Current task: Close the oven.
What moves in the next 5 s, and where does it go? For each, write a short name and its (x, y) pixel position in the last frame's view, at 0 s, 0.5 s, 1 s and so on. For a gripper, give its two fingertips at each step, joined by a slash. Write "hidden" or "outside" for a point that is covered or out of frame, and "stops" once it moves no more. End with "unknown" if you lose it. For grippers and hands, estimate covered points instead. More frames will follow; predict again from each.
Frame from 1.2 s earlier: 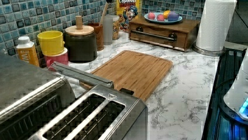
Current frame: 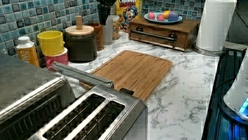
glass oven door with metal handle: (72, 87) (72, 87) (72, 87) (72, 87) (72, 87) (72, 87) (72, 87) (71, 86) (70, 83) (68, 80) (65, 78)
black robot gripper: (103, 25)/(101, 24) (105, 38)/(102, 36) (99, 51)/(96, 49) (94, 69)/(91, 67) (91, 76)/(88, 75) (90, 77)/(87, 75) (90, 77)/(87, 75) (88, 73)/(85, 72) (82, 67)/(80, 66) (77, 62)/(74, 61) (70, 60)/(67, 58)

